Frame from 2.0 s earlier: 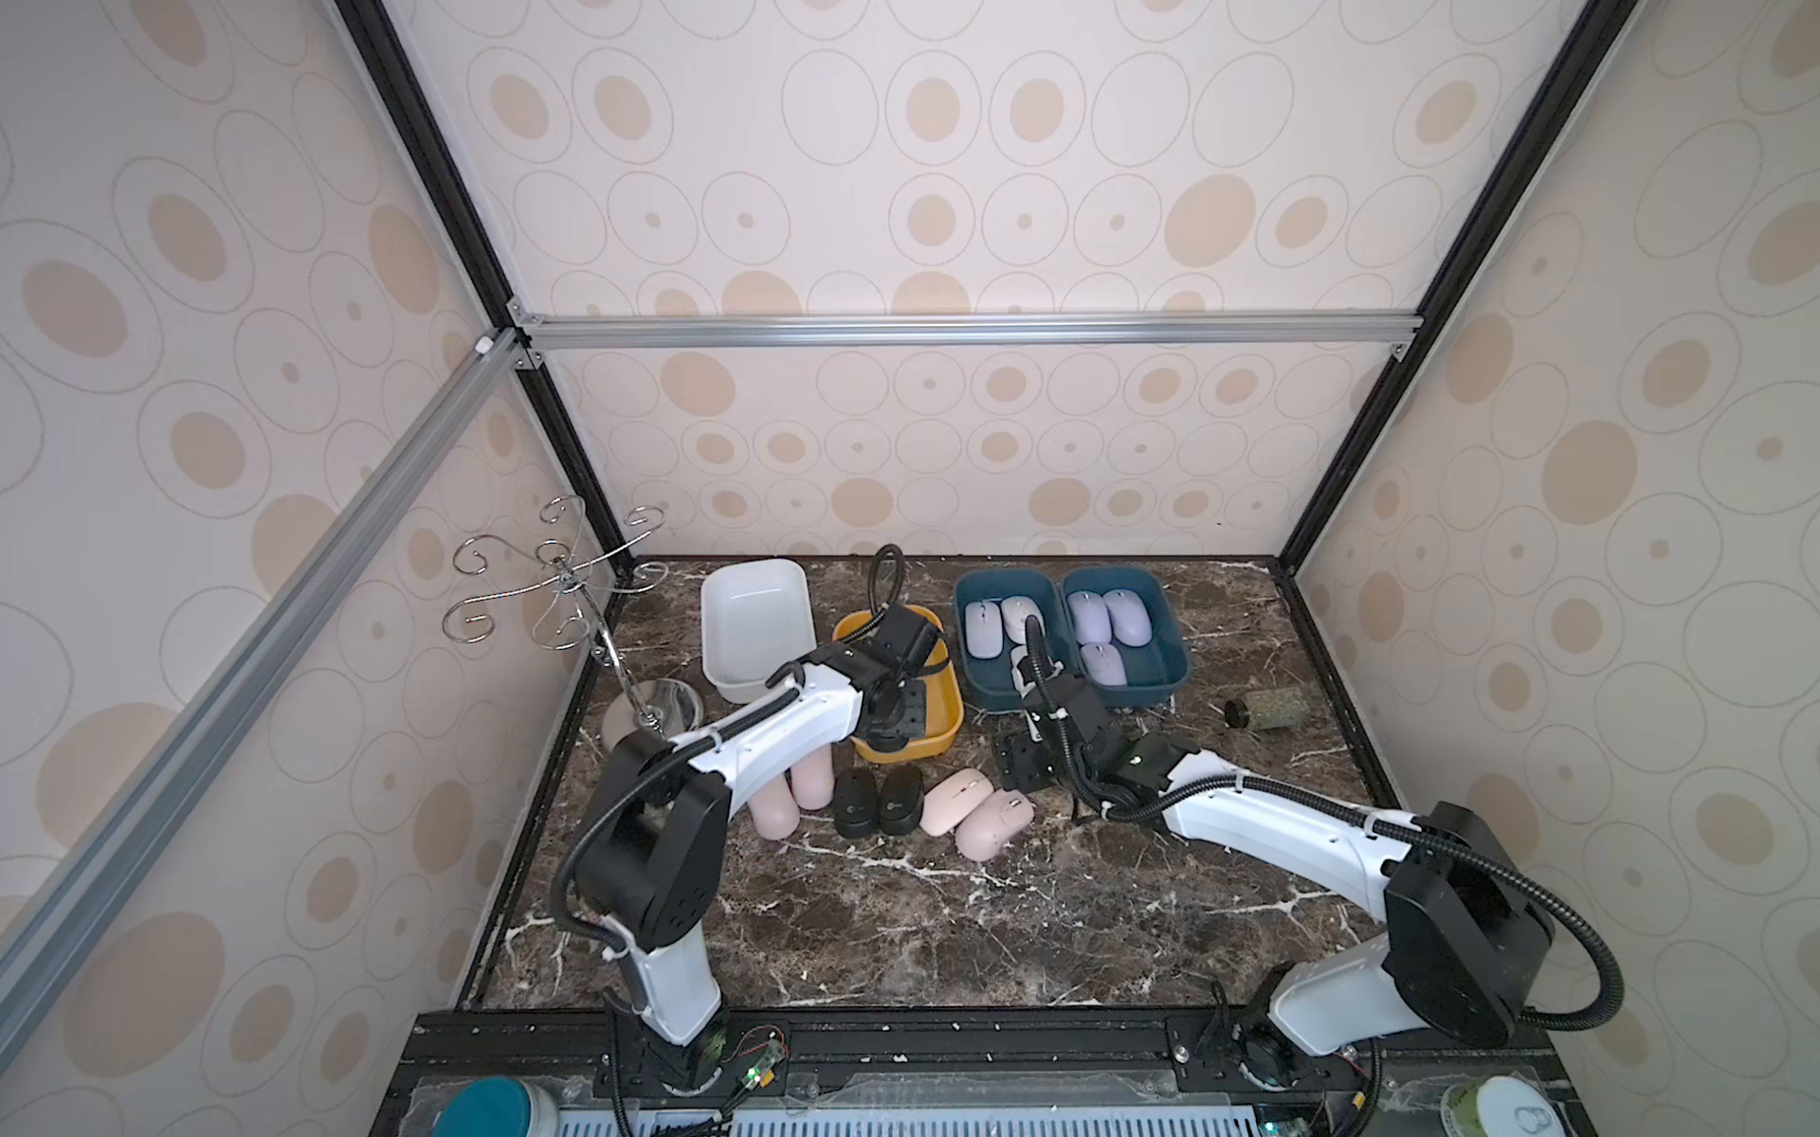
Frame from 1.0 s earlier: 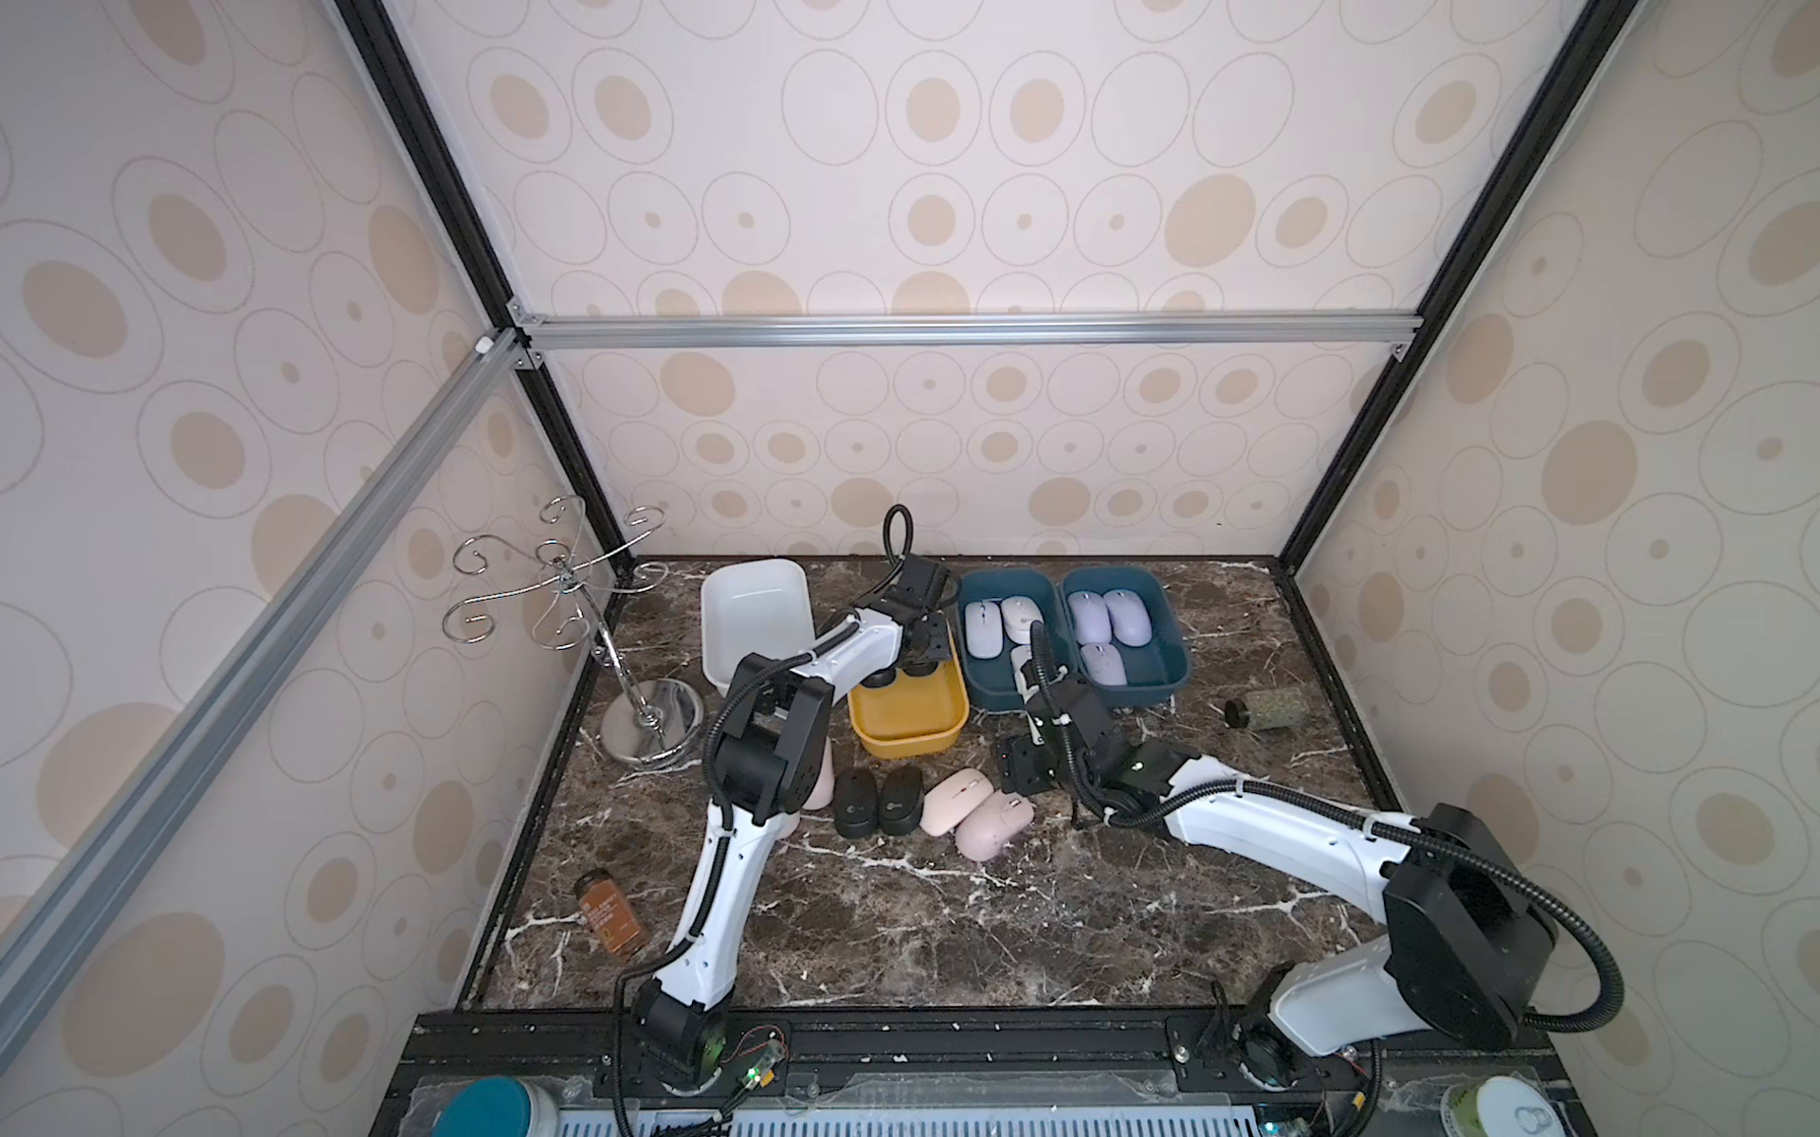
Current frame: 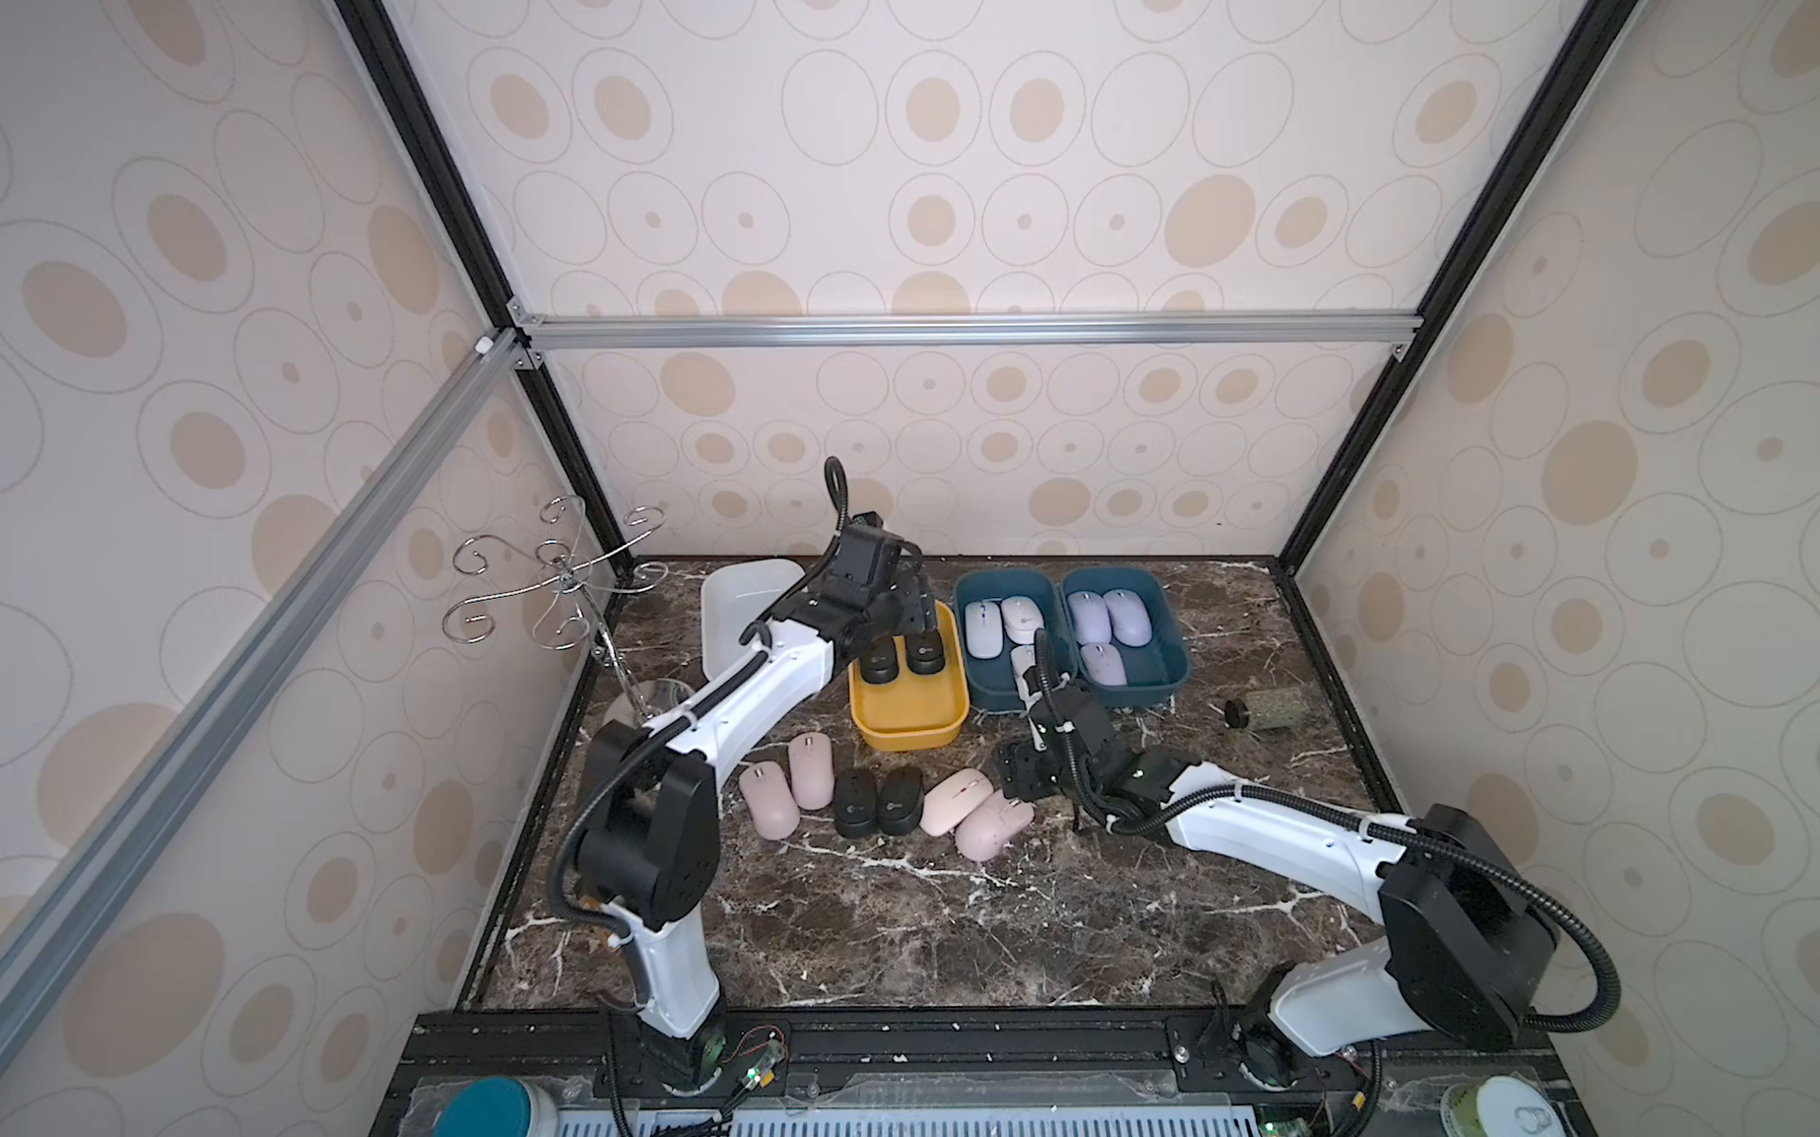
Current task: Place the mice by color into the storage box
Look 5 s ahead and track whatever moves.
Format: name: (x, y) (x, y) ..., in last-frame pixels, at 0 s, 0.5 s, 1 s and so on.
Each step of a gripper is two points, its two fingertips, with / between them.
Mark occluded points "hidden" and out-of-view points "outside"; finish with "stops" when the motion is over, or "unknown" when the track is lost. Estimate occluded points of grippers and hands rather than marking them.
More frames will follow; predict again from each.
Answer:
black mouse: (901, 799) (901, 799) (901, 799) (901, 799) (896, 807) (899, 810) (910, 839) (899, 848) (901, 849) (916, 828) (926, 756)
left gripper: (879, 623)/(933, 625) (850, 785)/(901, 785) (870, 810)/(921, 810) (873, 813)/(921, 813) (867, 821)/(916, 821) (879, 816)/(927, 816) (890, 830)/(944, 833) (875, 844)/(932, 848) (876, 854)/(929, 858) (893, 833)/(942, 839) (903, 760)/(949, 765)

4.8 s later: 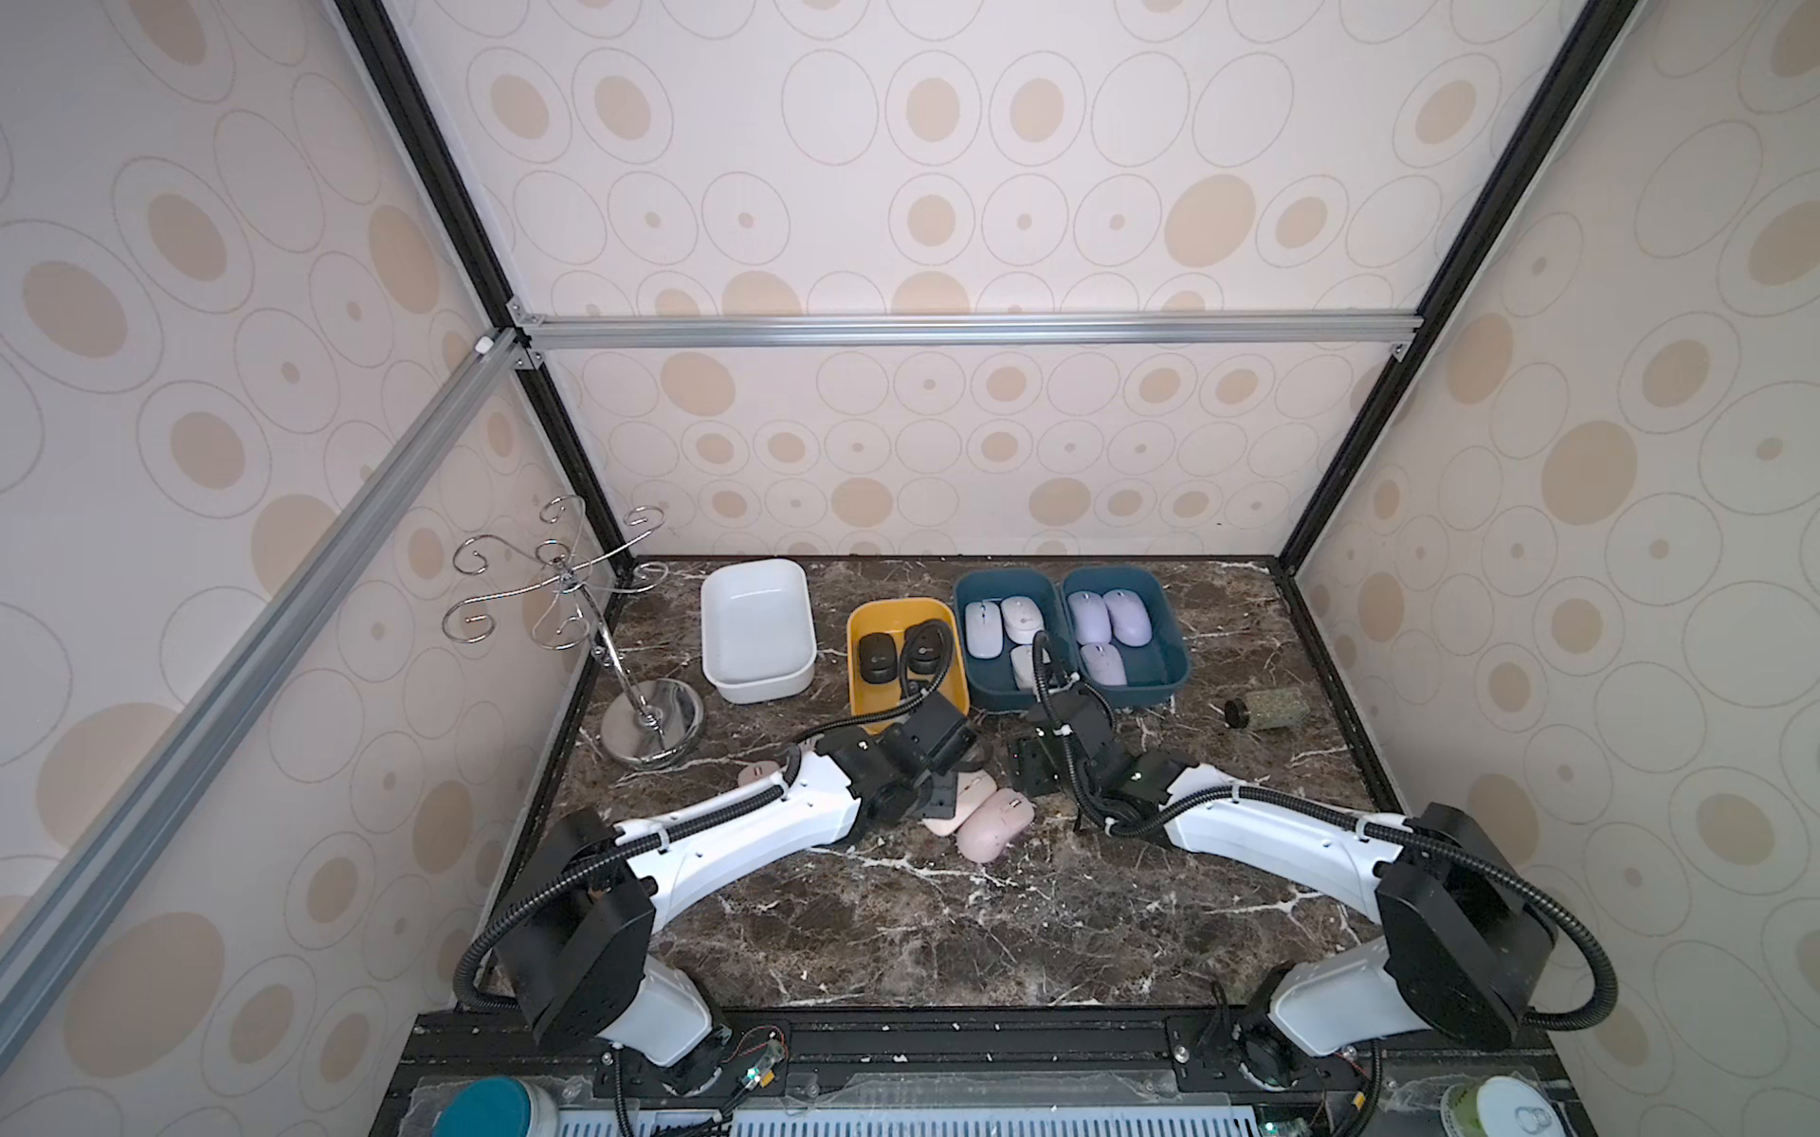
black mouse: (933, 799) (916, 691) (923, 695) stops
black mouse: hidden (847, 810) (847, 810) (847, 810) (847, 810) (847, 810) (847, 810) (847, 810) (847, 808) (845, 804) (880, 726)
left gripper: (910, 804)/(955, 810) (893, 694)/(938, 696) (900, 697)/(946, 700) (907, 701)/(953, 704) (905, 694)/(957, 696) (891, 673)/(948, 674) (844, 752)/(897, 752) (820, 817)/(873, 817) (823, 819)/(873, 819) (822, 813)/(870, 813) (859, 731)/(907, 733)

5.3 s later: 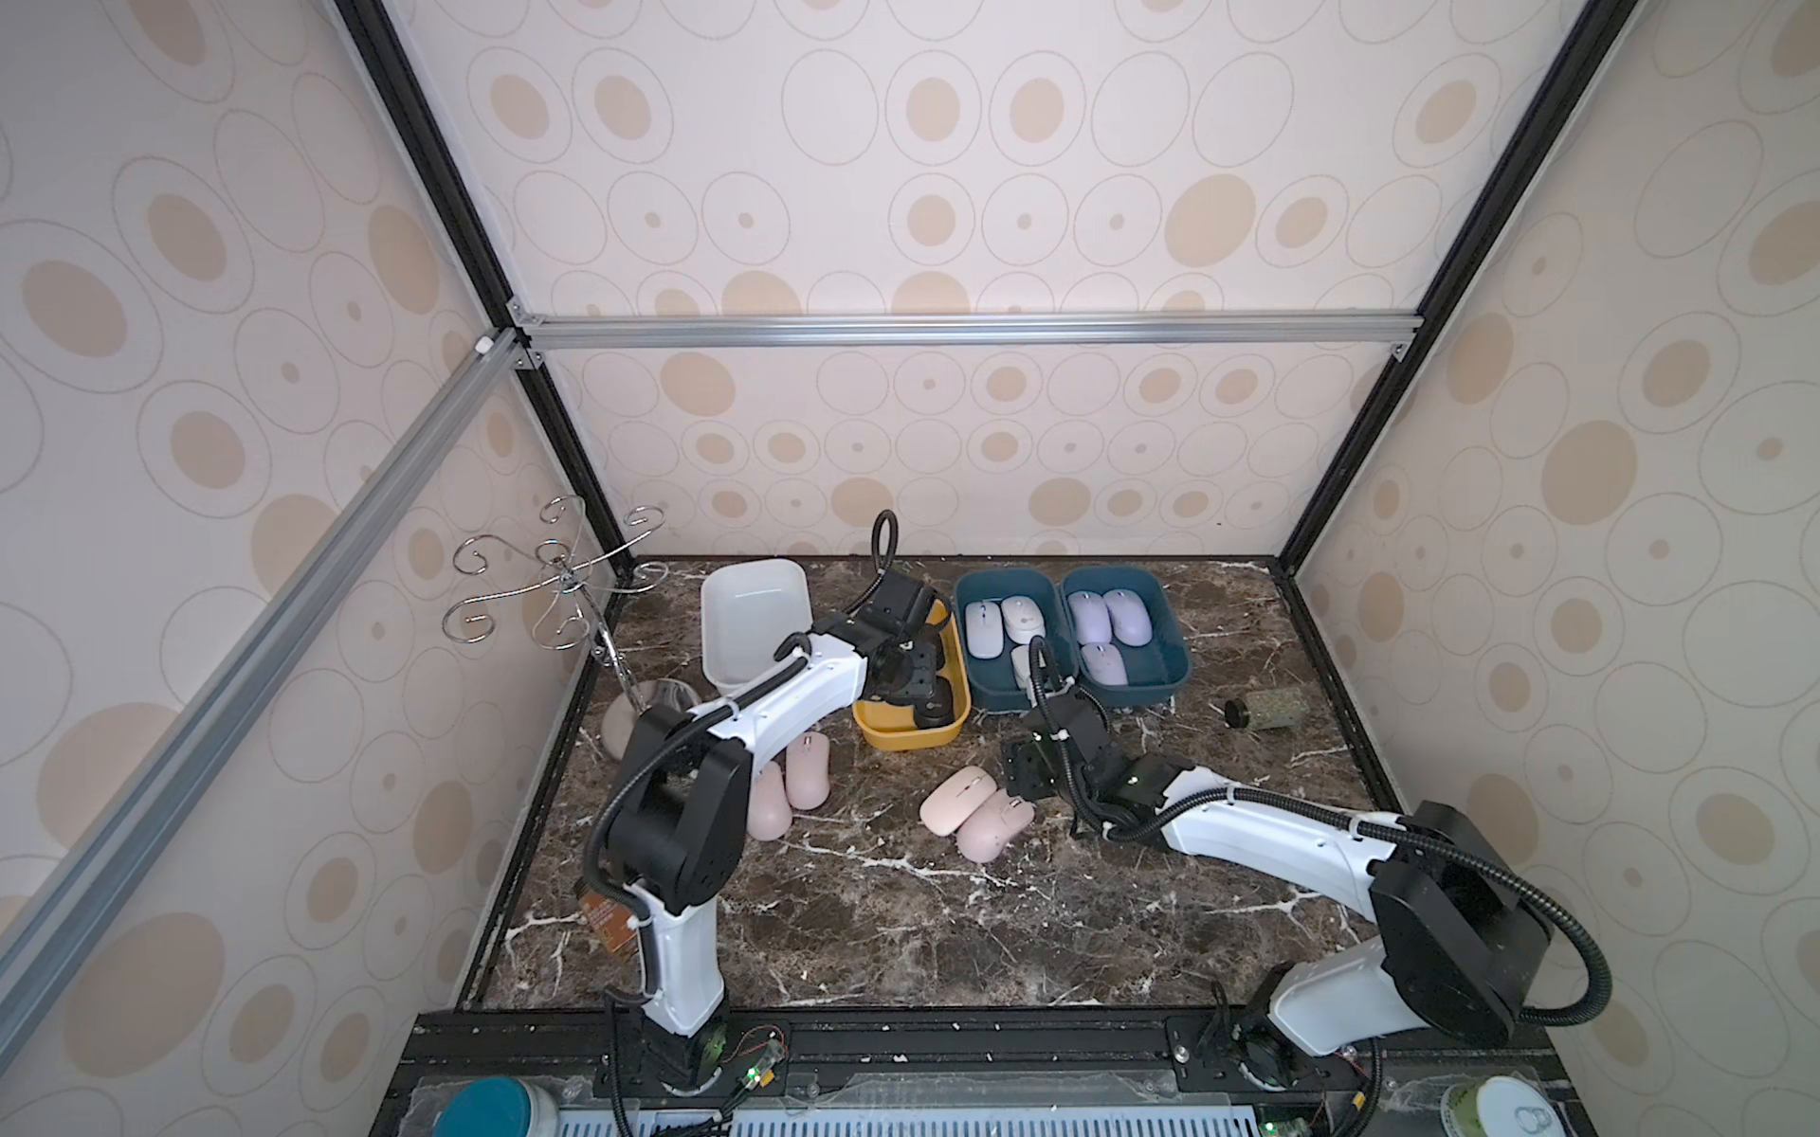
left gripper: (882, 682)/(930, 685) (870, 699)/(919, 702) (869, 701)/(920, 704) (867, 702)/(921, 705) (855, 686)/(908, 687) (800, 661)/(850, 658) (764, 640)/(812, 634) (765, 643)/(813, 637) (747, 655)/(796, 651) (725, 671)/(774, 668) (728, 674)/(773, 668)
right gripper: (1012, 793)/(1004, 750) (1012, 793)/(1004, 750) (1012, 793)/(1004, 750) (1012, 793)/(1004, 750) (1018, 795)/(1010, 752) (976, 800)/(966, 761) (922, 797)/(910, 758) (908, 764)/(899, 726) (934, 755)/(925, 715) (967, 753)/(958, 711) (981, 767)/(973, 725)

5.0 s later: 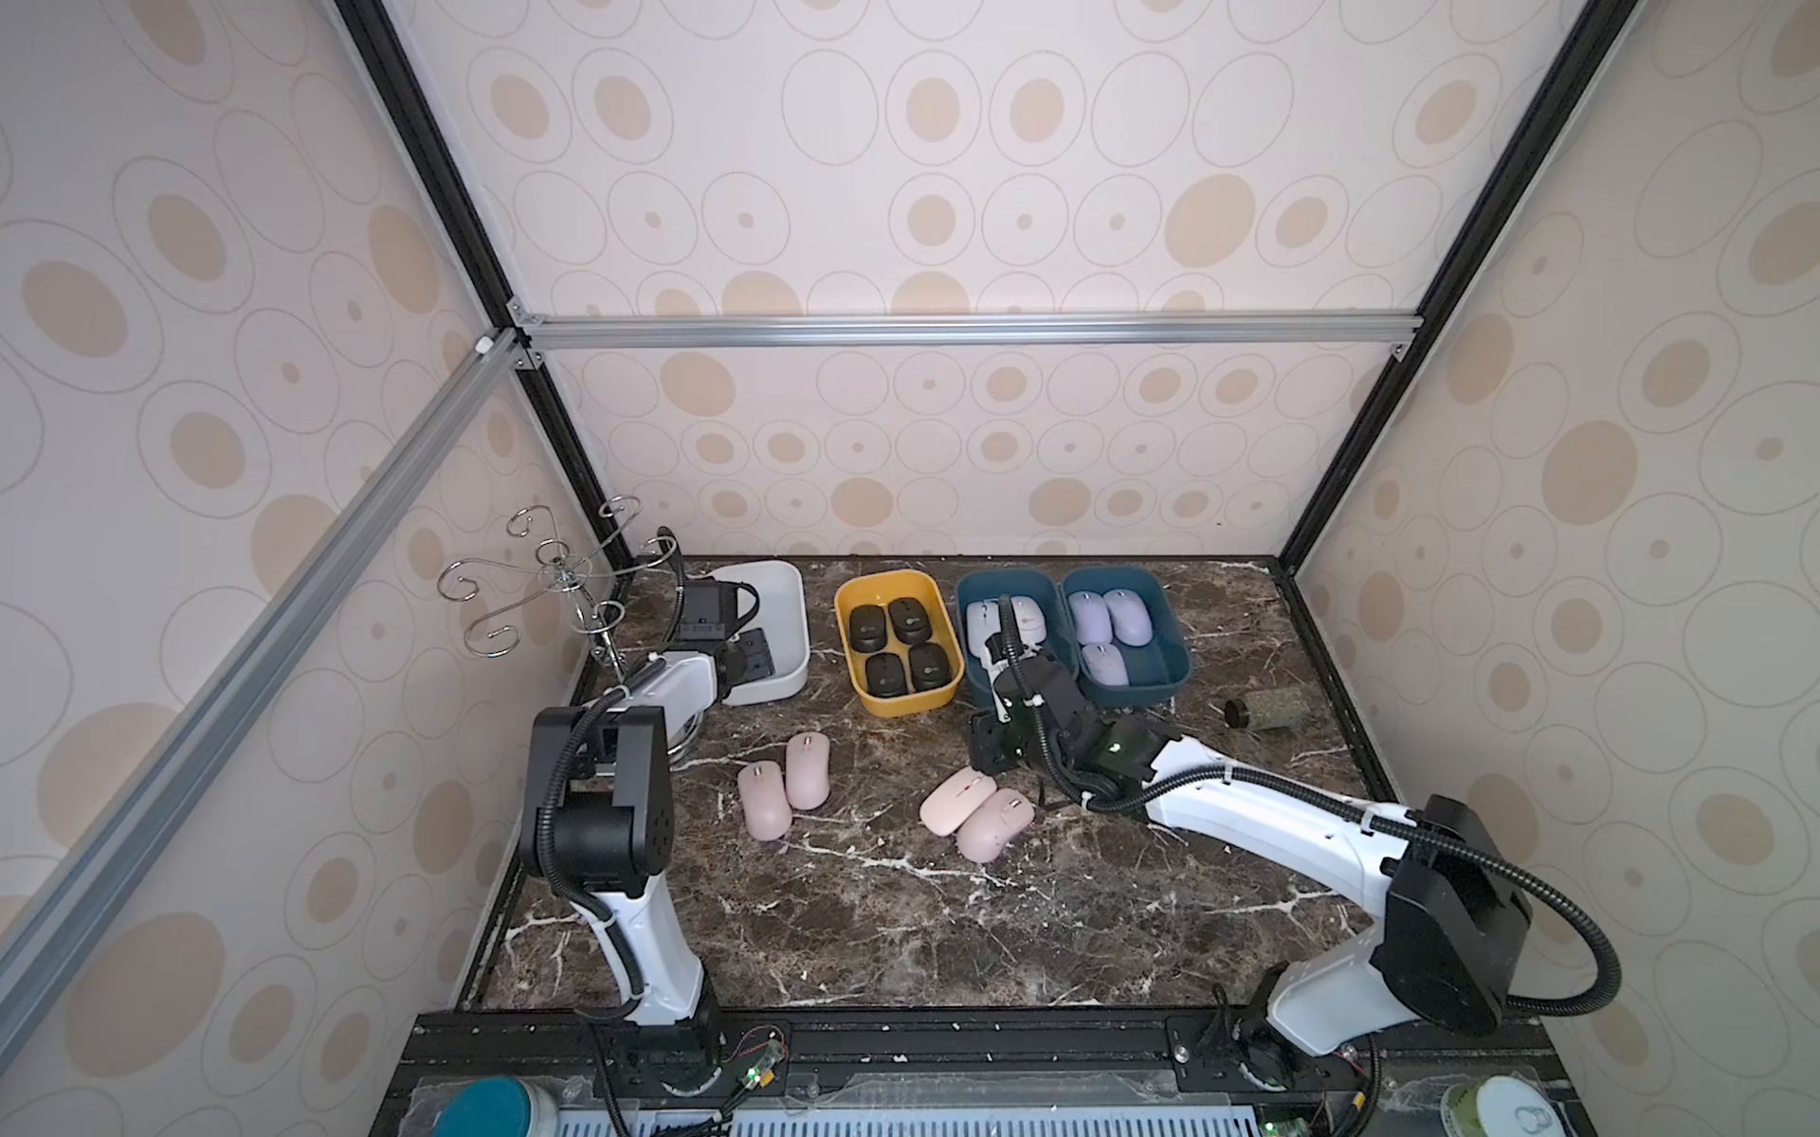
white storage box: (751, 631) (752, 632) (752, 634) (744, 637) (740, 636) (737, 619) (770, 614) (849, 741) (864, 844) (870, 847) (879, 847)
left gripper: (728, 674)/(773, 668) (758, 669)/(804, 665) (778, 666)/(821, 663) (774, 651)/(817, 648) (779, 668)/(818, 665) (792, 654)/(821, 651) (828, 675)/(855, 672) (905, 800)/(929, 800) (945, 887)/(971, 886) (953, 897)/(989, 891) (961, 904)/(1012, 893)
right gripper: (981, 767)/(973, 725) (987, 772)/(979, 728) (996, 779)/(987, 733) (998, 779)/(990, 733) (998, 779)/(990, 733) (998, 779)/(990, 733) (1007, 778)/(999, 733) (1037, 778)/(1028, 732) (1047, 788)/(1038, 741) (1054, 795)/(1046, 748) (1058, 799)/(1049, 753)

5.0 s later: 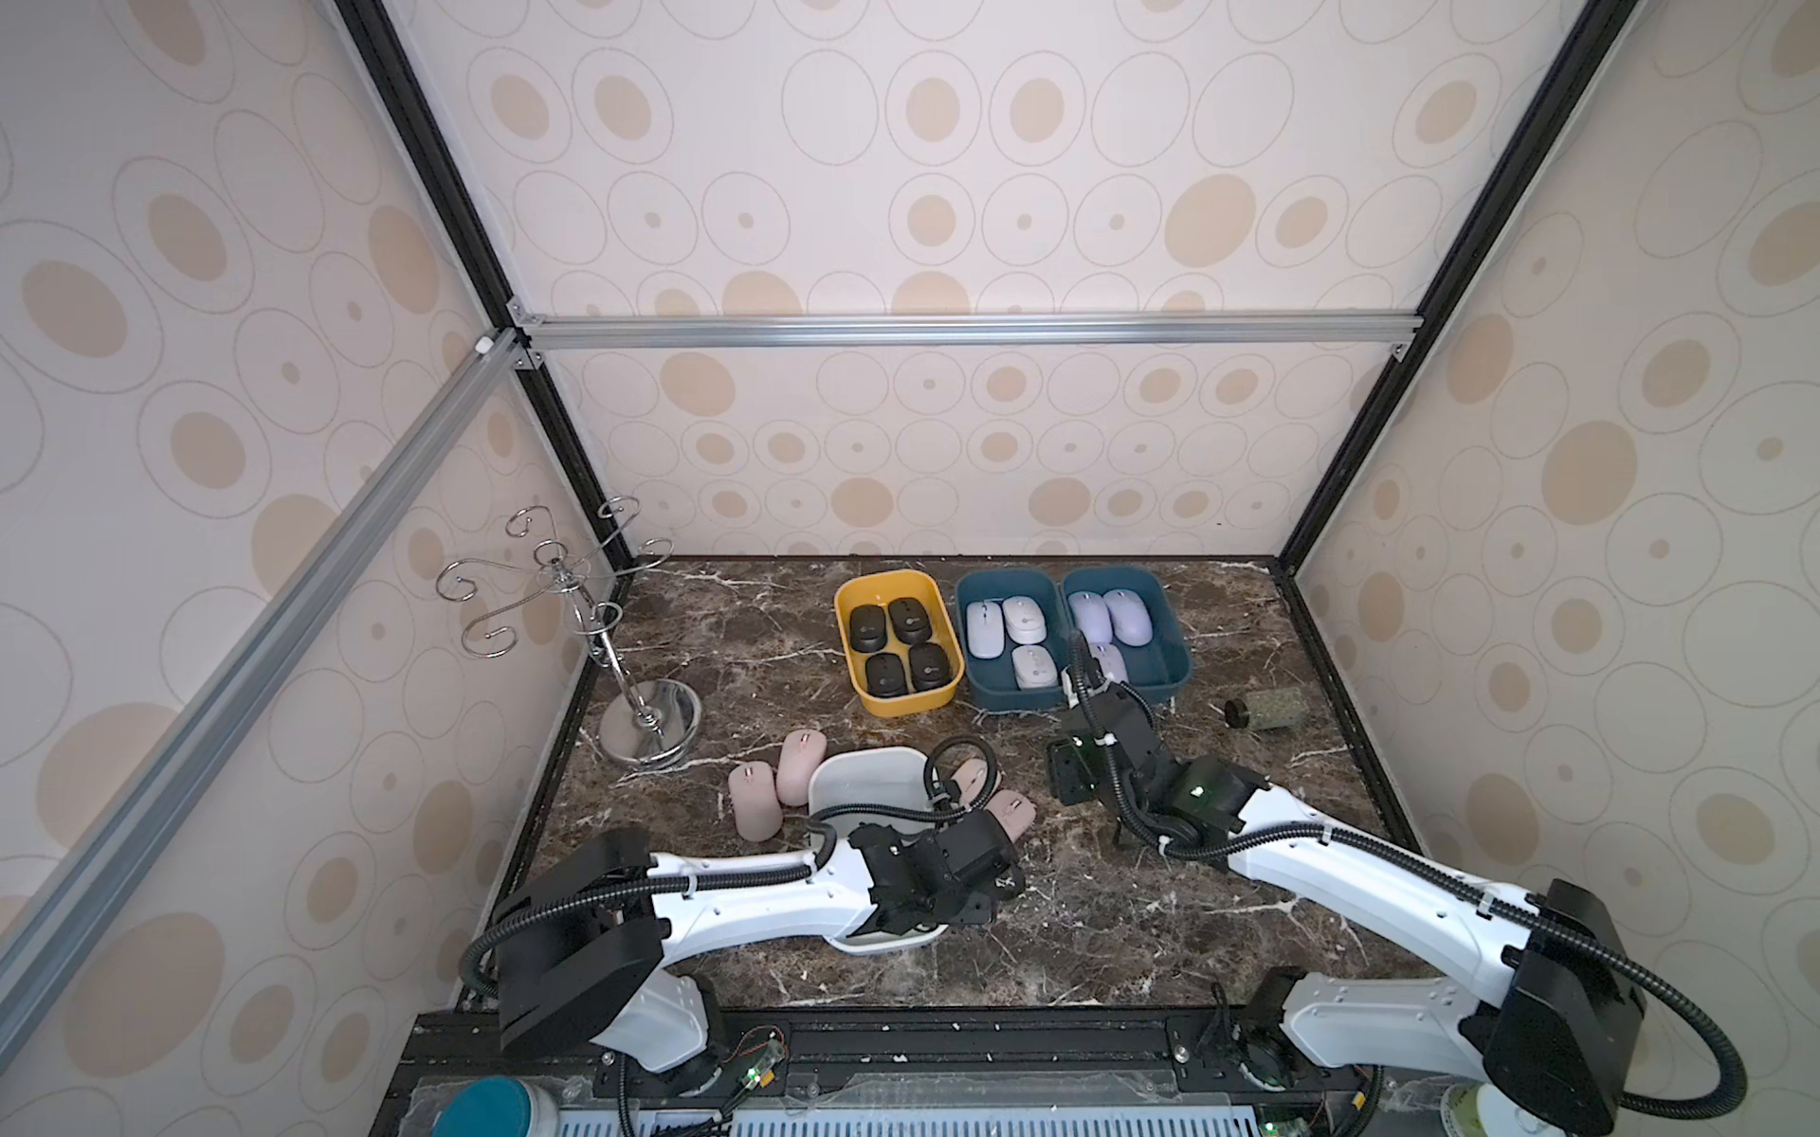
pink mouse: (998, 827) (998, 827) (998, 829) (1010, 837) (1029, 849) (1047, 851) (1021, 827) (934, 815) (869, 827) (853, 819) (850, 819)
left gripper: (961, 904)/(1012, 893) (896, 719)/(936, 705) (847, 693)/(869, 668) (831, 682)/(845, 653) (836, 682)/(850, 652) (839, 682)/(853, 651) (835, 680)/(847, 648) (816, 672)/(817, 633) (795, 664)/(785, 618) (796, 662)/(785, 617) (807, 668)/(799, 625)
right gripper: (1058, 799)/(1049, 753) (1015, 807)/(1049, 807) (989, 815)/(1033, 824) (989, 827)/(1038, 835) (1007, 841)/(1058, 842) (1023, 845)/(1074, 844) (995, 823)/(1045, 819) (909, 815)/(959, 806) (843, 830)/(897, 823) (829, 816)/(887, 810) (874, 798)/(933, 798)

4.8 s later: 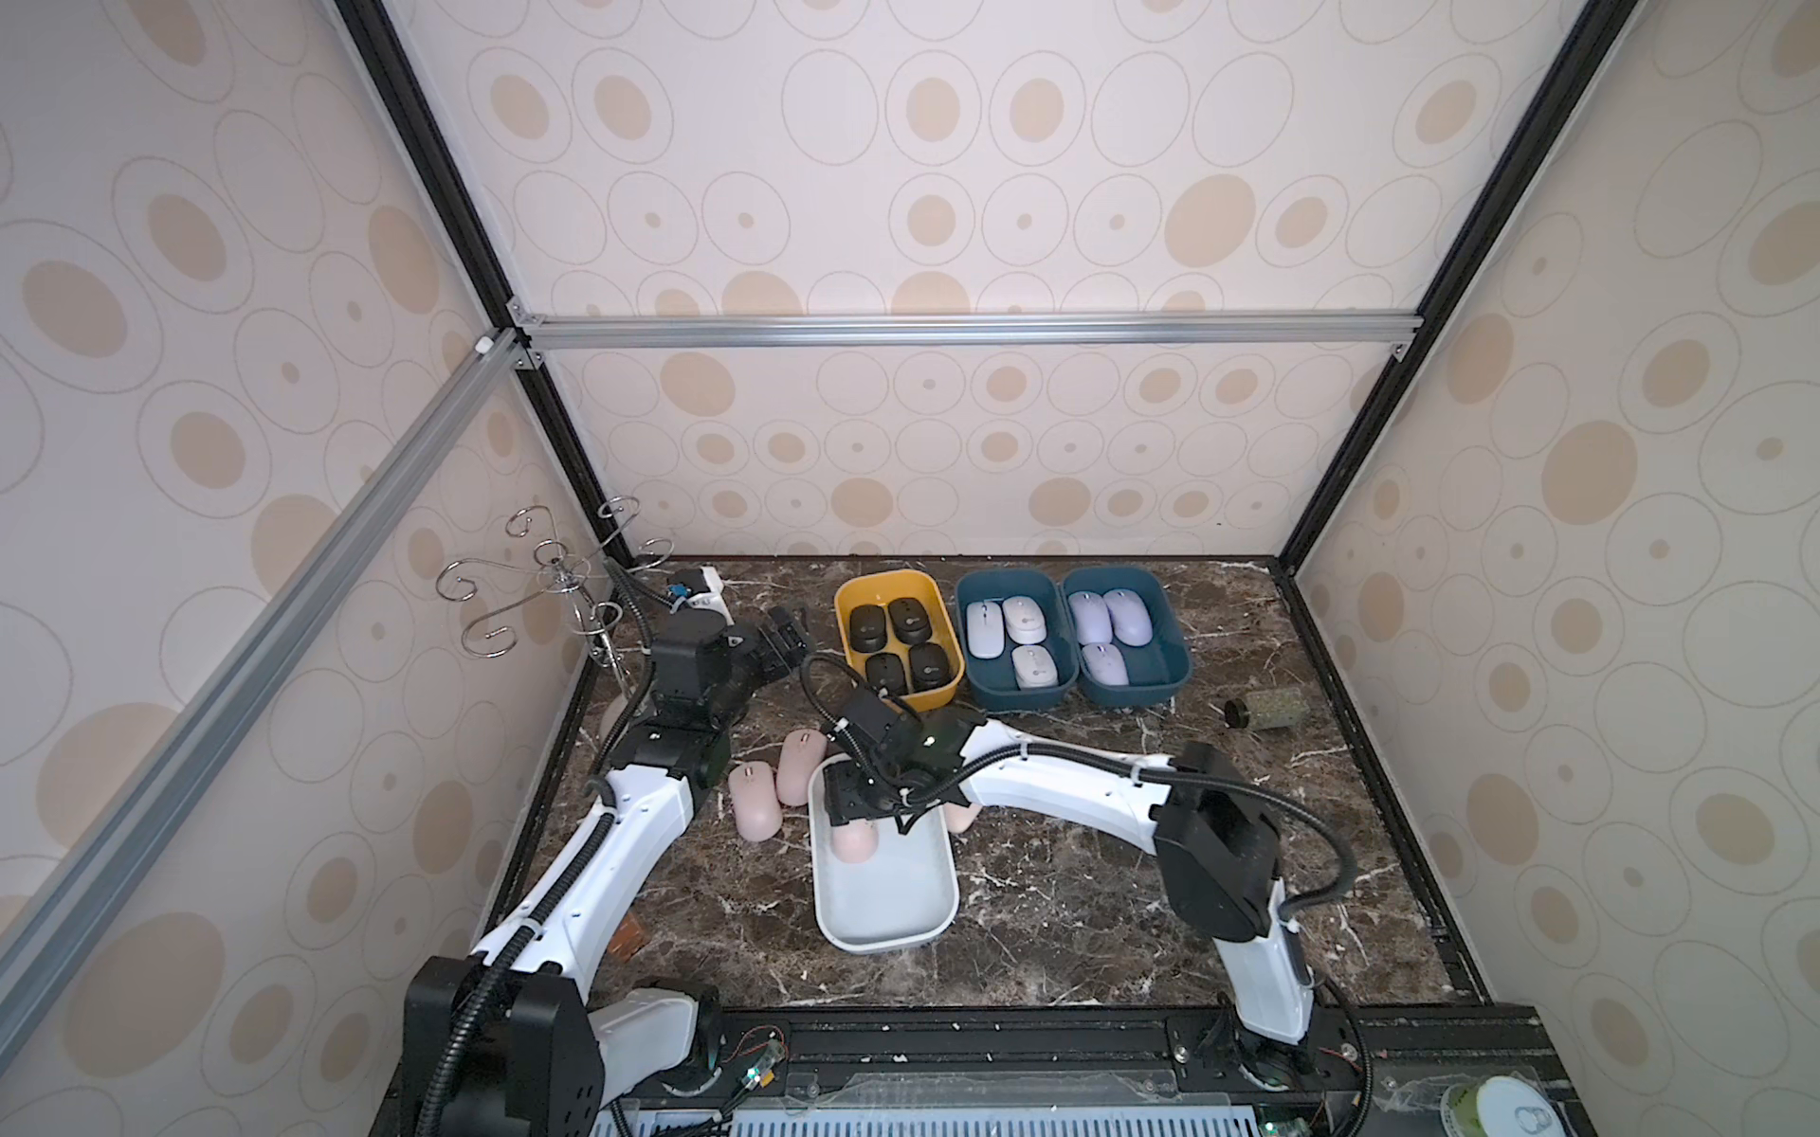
light pink mouse: (967, 793) (967, 793) (967, 793) (984, 803) (1015, 818) (1021, 817) (937, 807) (904, 811) stops
left gripper: (796, 662)/(785, 617) (822, 677)/(819, 637) (884, 699)/(884, 657) (886, 698)/(885, 656) (882, 697)/(880, 654) (879, 696)/(877, 654) (820, 674)/(810, 631) stops
right gripper: (828, 810)/(890, 804) (944, 779)/(998, 787) (944, 779)/(1001, 793) (961, 792)/(1012, 801) (990, 814)/(1041, 813) (995, 816)/(1046, 814) (909, 814)/(962, 802) (878, 820)/(930, 808) (871, 821)/(922, 810) (872, 815)/(930, 801) (918, 818)/(971, 799)

